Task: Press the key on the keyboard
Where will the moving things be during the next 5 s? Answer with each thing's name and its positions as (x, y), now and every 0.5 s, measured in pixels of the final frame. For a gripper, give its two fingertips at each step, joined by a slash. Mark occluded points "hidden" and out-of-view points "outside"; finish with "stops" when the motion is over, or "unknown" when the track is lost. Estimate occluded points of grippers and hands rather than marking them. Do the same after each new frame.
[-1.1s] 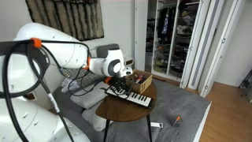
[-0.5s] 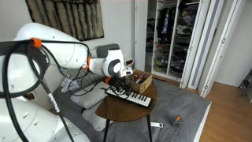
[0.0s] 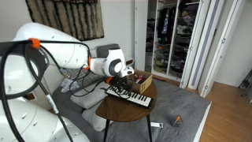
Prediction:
gripper: (130, 95)/(121, 92) (137, 96)/(127, 92) (137, 98)/(132, 97) (135, 100)/(135, 100) (137, 101)/(137, 101) (139, 101)/(139, 101) (139, 102)/(139, 102) (140, 103)/(140, 103) (140, 103)/(140, 103) (141, 101)/(141, 101) (142, 98)/(141, 98)

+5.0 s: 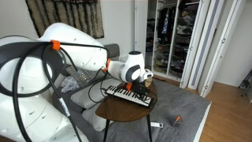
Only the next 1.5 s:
gripper: (142, 98)/(141, 98) (145, 96)/(139, 94) (148, 94)/(137, 91) (149, 93)/(137, 90)

